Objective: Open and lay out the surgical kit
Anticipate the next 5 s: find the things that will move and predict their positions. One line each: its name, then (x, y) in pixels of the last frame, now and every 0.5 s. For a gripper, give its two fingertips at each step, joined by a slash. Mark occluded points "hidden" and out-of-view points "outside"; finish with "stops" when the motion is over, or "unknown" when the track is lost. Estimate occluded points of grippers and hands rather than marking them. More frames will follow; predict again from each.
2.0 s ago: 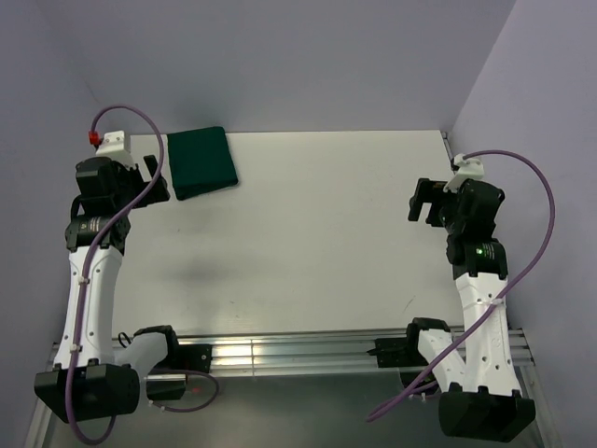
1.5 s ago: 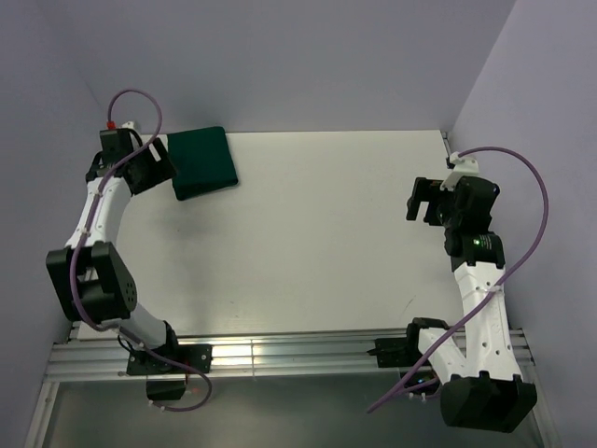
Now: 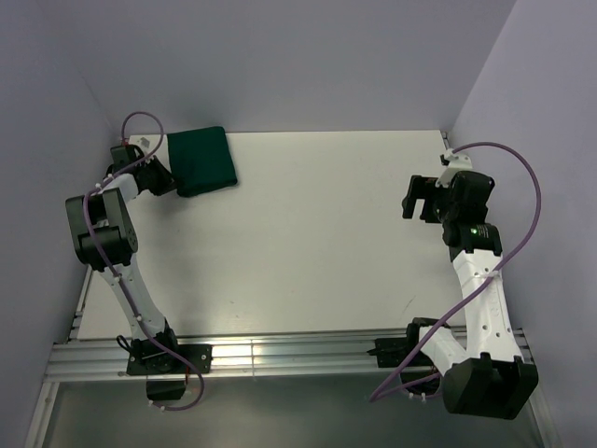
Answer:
dark green wrapping cloth: (201, 162) (208, 176) (249, 210) (271, 230) (271, 236) (271, 236) (271, 235) (271, 231) (279, 236) (293, 242) (302, 245)
left gripper: (177, 184)/(173, 189) (180, 197)/(177, 202) (216, 224)/(212, 230) (236, 243)/(231, 249) (236, 248)/(226, 253) (233, 247)/(214, 250) (242, 245)/(227, 246) (272, 223)/(264, 225) (309, 217)/(302, 220) (287, 194)/(270, 197) (249, 193)/(226, 194)
right gripper: (407, 217)/(424, 220) (404, 221)/(423, 224) (404, 223)/(423, 225) (399, 220)/(418, 222) (371, 204)/(393, 205) (330, 192)/(352, 193) (325, 197)/(346, 198) (366, 186)/(389, 191) (395, 191)/(417, 199) (386, 205)/(406, 210) (376, 224)/(392, 230)

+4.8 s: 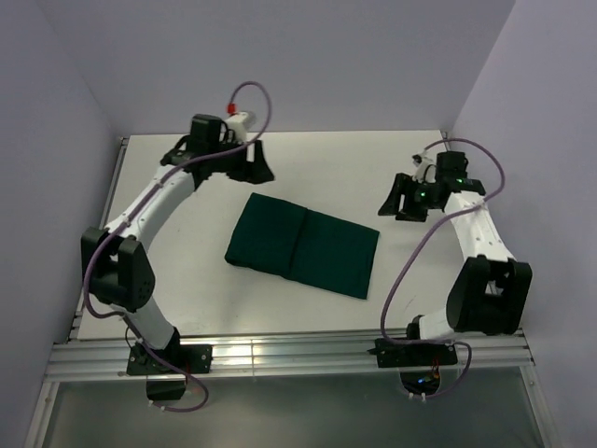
dark green wrapping cloth: (302, 245) (302, 245) (301, 243) (300, 239) (301, 235) (301, 223) (301, 217) (301, 217) (301, 216) (296, 213) (289, 211)
left gripper: (272, 179)/(249, 181) (235, 203)/(214, 204) (230, 212)/(212, 212) (233, 219)/(220, 221) (239, 218)/(232, 220) (240, 197)/(224, 199) (250, 186)/(229, 187) (283, 206)/(270, 206) (311, 222)/(304, 220) (304, 209)/(298, 208) (263, 188)/(257, 187)
right gripper: (380, 214)/(398, 218) (371, 235)/(383, 240) (369, 232)/(376, 236) (370, 224)/(375, 227) (369, 220)/(374, 223) (364, 207)/(375, 212) (364, 194)/(383, 205) (379, 190)/(400, 202) (393, 186)/(414, 200) stops

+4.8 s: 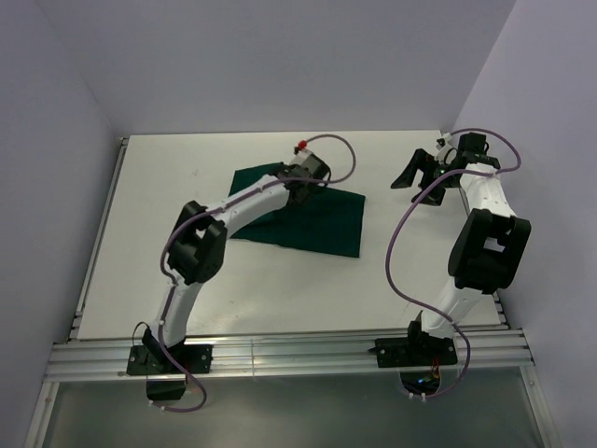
dark green wrapping cloth: (293, 211) (276, 212) (264, 213) (268, 211) (271, 210) (275, 209) stops
left gripper: (299, 201)/(294, 200) (215, 180)/(203, 180) (201, 191)/(181, 192) (195, 189)/(175, 191) (189, 186)/(168, 190) (186, 184)/(165, 189) (192, 187)/(176, 190) (196, 190)/(184, 191) (193, 194)/(185, 195) (188, 194)/(183, 195) (185, 190)/(180, 192)
right gripper: (392, 187)/(412, 201) (388, 190)/(407, 202) (371, 205)/(386, 214) (372, 207)/(384, 214) (373, 209)/(382, 214) (374, 209)/(381, 213) (373, 201)/(381, 206) (372, 194)/(382, 201) (371, 190)/(381, 196) (370, 183)/(380, 188) (369, 181)/(378, 185)

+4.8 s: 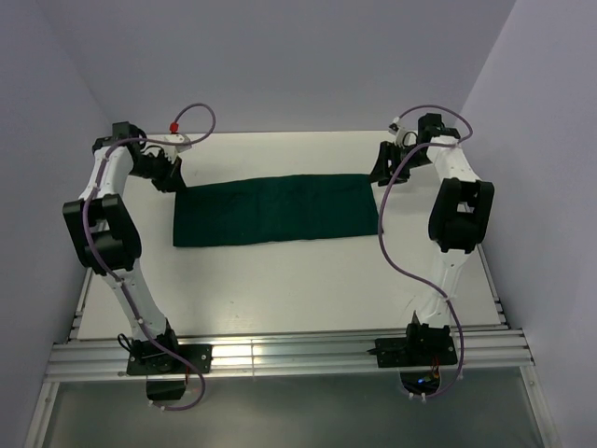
dark green wrapping cloth: (277, 210) (277, 210) (277, 210) (277, 210) (277, 210) (279, 213) (281, 234) (281, 239) stops
left gripper: (186, 189)/(181, 191) (184, 191)/(179, 193) (182, 193)/(177, 196) (180, 196)/(175, 199) (179, 199)/(173, 202) (173, 232)/(168, 234) (179, 287)/(174, 290) (178, 256)/(164, 271) (185, 232)/(170, 239) stops
right gripper: (368, 180)/(379, 185) (369, 183)/(377, 187) (370, 185)/(377, 188) (370, 186)/(376, 189) (371, 188)/(376, 190) (379, 213)/(384, 215) (391, 252)/(396, 254) (386, 218)/(397, 243) (372, 186)/(380, 219) (358, 191)/(372, 219) (353, 196)/(369, 221)

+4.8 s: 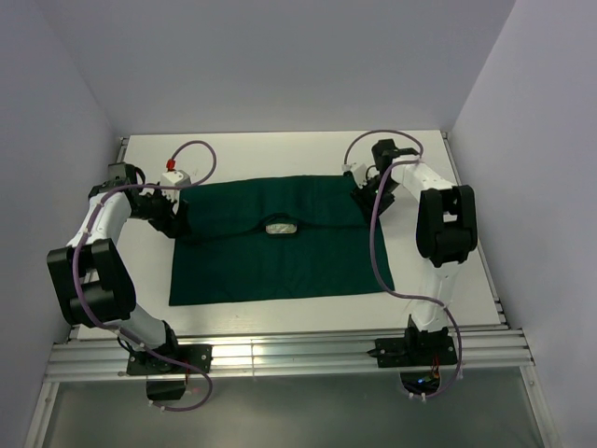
dark green wrapping cloth: (281, 240) (281, 240) (281, 240) (282, 239) (282, 238) (283, 237) (283, 236) (283, 236) (283, 236) (282, 231) (280, 223)
left gripper: (189, 232)/(174, 238) (190, 231)/(175, 237) (192, 230)/(178, 236) (203, 233)/(191, 238) (214, 235)/(203, 240) (234, 234)/(223, 239) (252, 231)/(242, 237) (263, 230)/(256, 234) (249, 231)/(244, 234) (231, 199)/(227, 201) (232, 158)/(218, 166)
right gripper: (353, 196)/(368, 222) (354, 196)/(369, 220) (354, 190)/(369, 212) (356, 175)/(367, 189) (358, 160)/(365, 166) (359, 152)/(363, 154) (359, 150)/(364, 152) (360, 148)/(365, 151) (361, 148)/(365, 151) (362, 145)/(366, 148) (359, 135)/(372, 137)

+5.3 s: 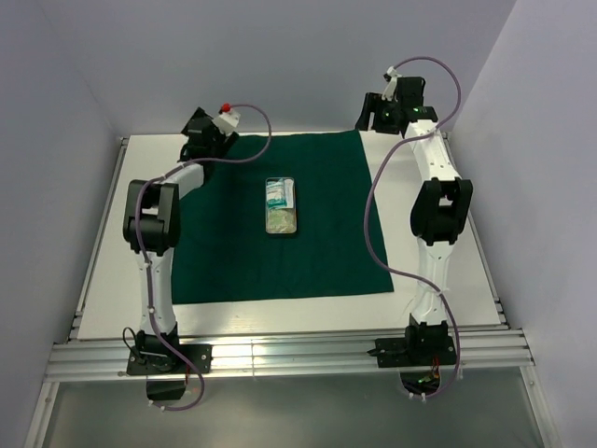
dark green wrapping cloth: (279, 218) (279, 218) (279, 218) (279, 218) (279, 218) (279, 220) (278, 225) (279, 228) stops
metal tray with surgical supplies: (281, 205) (281, 205) (281, 205) (281, 205) (281, 205) (281, 207) (280, 212) (281, 214) (283, 217) stops
left gripper: (236, 136)/(215, 147) (202, 116)/(182, 116) (191, 208)/(172, 210) (187, 214)/(169, 219) (185, 216)/(170, 221) (184, 218)/(172, 222) (179, 220)/(172, 222) (172, 191)/(160, 194) (165, 163)/(148, 166) (172, 151)/(151, 153) (232, 199)/(212, 194)
right gripper: (357, 129)/(376, 131) (376, 153)/(392, 156) (377, 204)/(386, 207) (377, 211)/(385, 215) (378, 216)/(383, 221) (376, 219)/(380, 222) (378, 218)/(383, 221) (381, 203)/(393, 204) (385, 187)/(404, 188) (386, 175)/(409, 174) (371, 179)/(388, 178)

